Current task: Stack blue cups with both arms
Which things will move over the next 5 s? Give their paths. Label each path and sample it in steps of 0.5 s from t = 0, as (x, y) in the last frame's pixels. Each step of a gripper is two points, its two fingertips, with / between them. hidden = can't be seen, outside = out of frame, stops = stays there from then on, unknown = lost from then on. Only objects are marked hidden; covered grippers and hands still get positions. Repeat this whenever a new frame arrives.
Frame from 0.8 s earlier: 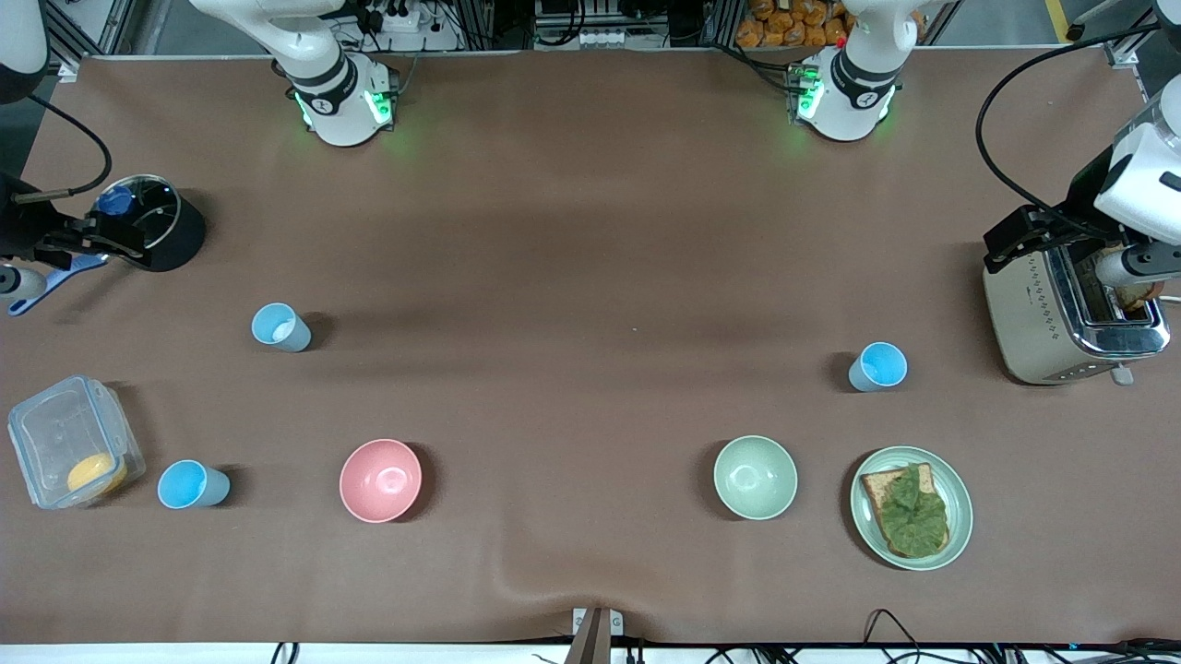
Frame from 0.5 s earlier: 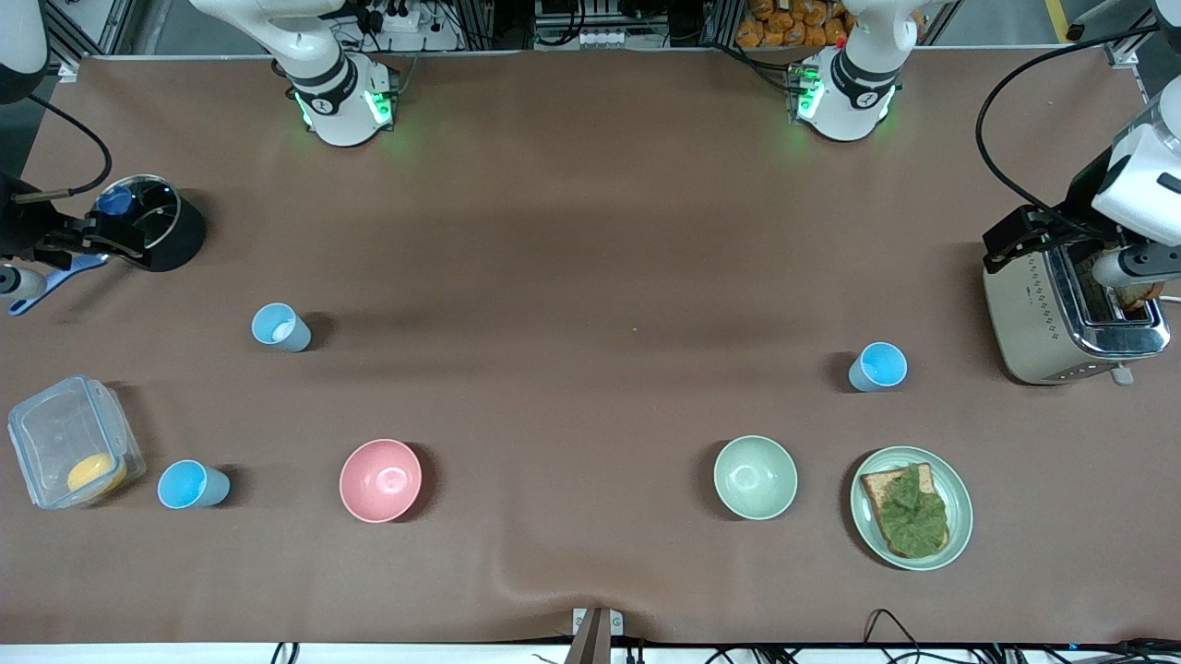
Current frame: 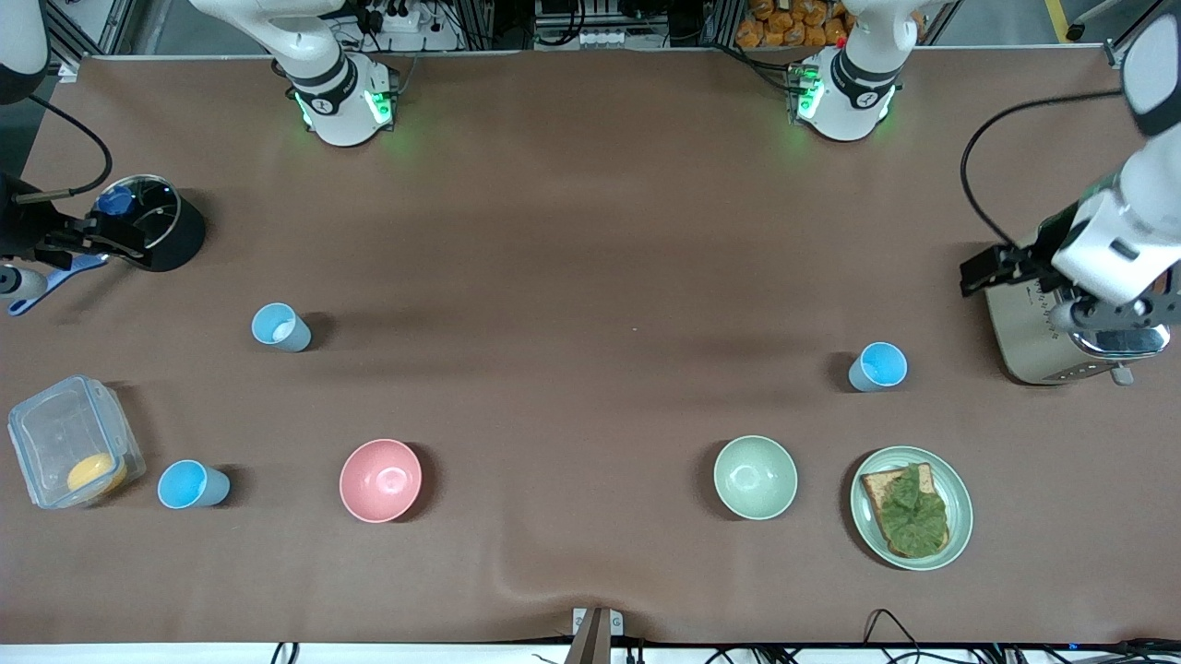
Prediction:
pale blue cup: (280, 326) (280, 326) (280, 326) (280, 326) (282, 326) (284, 326) (286, 326) (289, 328) (328, 322) (437, 311) hidden
robot's left gripper: (967, 292)/(1038, 287) (929, 333)/(990, 327) (896, 348)/(949, 343) (873, 362)/(921, 358) (873, 364)/(921, 361) (877, 364)/(911, 362) (891, 366)/(894, 366) (901, 376)/(903, 376) (911, 376)/(912, 376) (926, 365)/(928, 365) (886, 353)/(887, 352)
robot's right gripper: (75, 263)/(148, 260) (98, 272)/(168, 268) (174, 320)/(233, 315) (224, 325)/(276, 320) (254, 323)/(304, 317) (271, 322)/(319, 317) (292, 321)/(310, 319) (299, 322)/(301, 322) (332, 316)/(334, 316) (454, 297)/(456, 297) (545, 303)/(546, 303)

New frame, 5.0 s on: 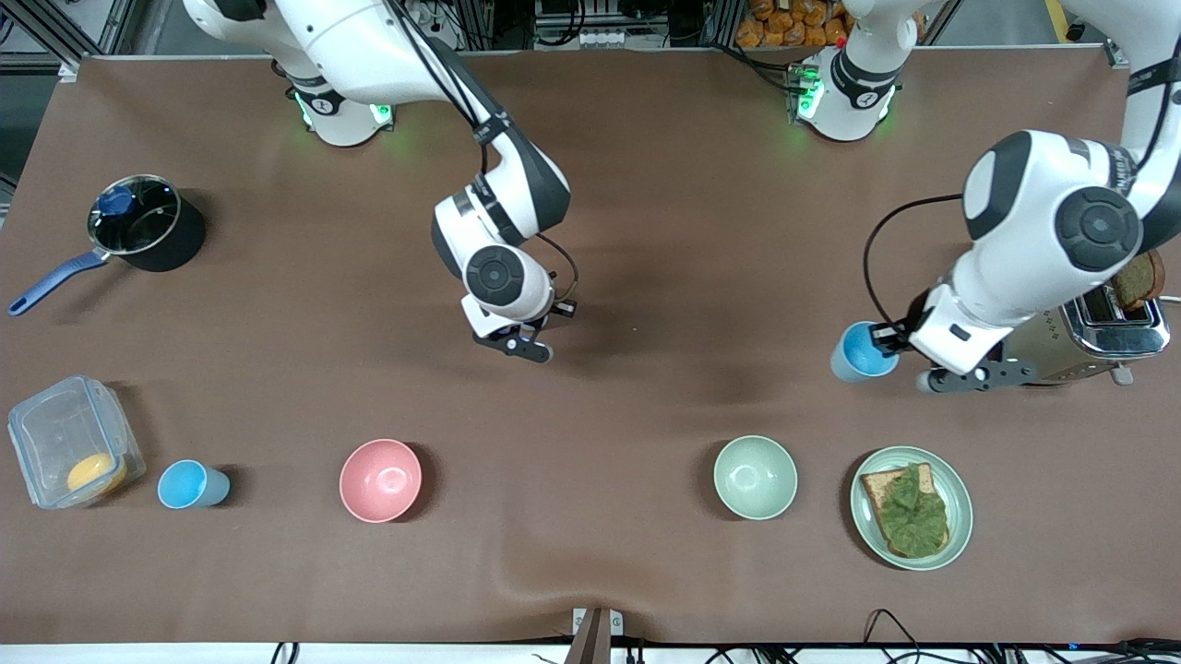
bright blue cup: (862, 352) (802, 340) (708, 327) (614, 316) (548, 310) (527, 300) stops
robot's left gripper: (884, 352)/(886, 352) (821, 337)/(822, 337) (742, 324)/(743, 323) (627, 304)/(628, 304) (555, 299)/(556, 298) (536, 281)/(537, 280) (544, 288)/(548, 286) (569, 335)/(607, 313) (781, 400)/(844, 376) (925, 373)/(999, 364) (955, 300)/(1035, 296)
robot's right gripper: (545, 303)/(547, 303) (545, 308)/(566, 314) (449, 320)/(502, 334) (314, 343)/(371, 349) (210, 335)/(272, 341) (98, 266)/(160, 276) (90, 257)/(155, 267) stops

